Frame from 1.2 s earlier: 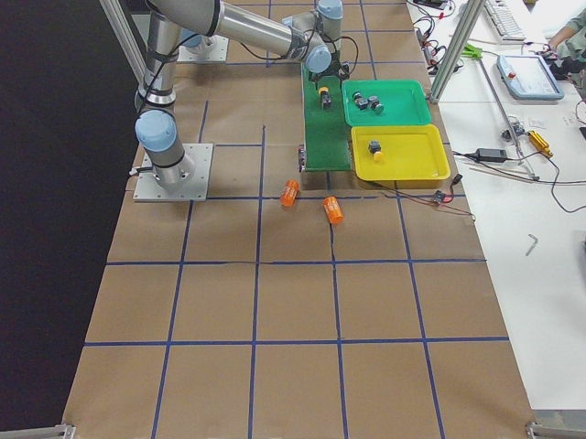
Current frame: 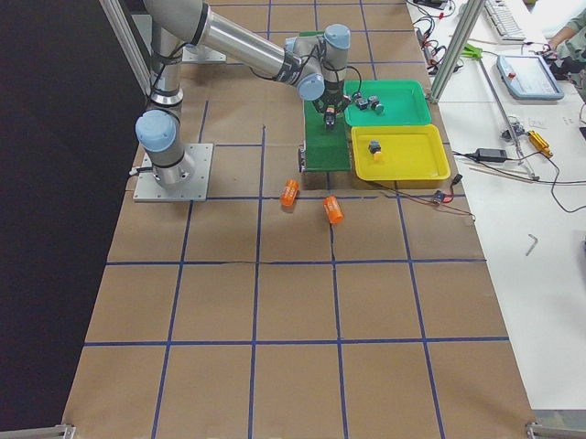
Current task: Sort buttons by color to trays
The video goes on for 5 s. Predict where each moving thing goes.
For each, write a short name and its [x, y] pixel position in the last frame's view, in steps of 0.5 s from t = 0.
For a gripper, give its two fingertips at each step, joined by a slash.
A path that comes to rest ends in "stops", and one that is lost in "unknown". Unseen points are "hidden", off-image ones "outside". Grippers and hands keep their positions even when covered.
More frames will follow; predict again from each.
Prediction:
black push button with yellow cap: [330, 116] [349, 115] [367, 118] [385, 130] [402, 143] [408, 147] stops
robot's right gripper: [325, 120]/[333, 119] [337, 117]/[345, 116] [370, 121]/[378, 119] [394, 142]/[403, 140] [388, 135]/[411, 132] [359, 110]/[384, 116] [331, 89]/[349, 101] [333, 73]/[343, 89] [323, 55]/[325, 74] [315, 53]/[314, 72] [315, 55]/[314, 73]

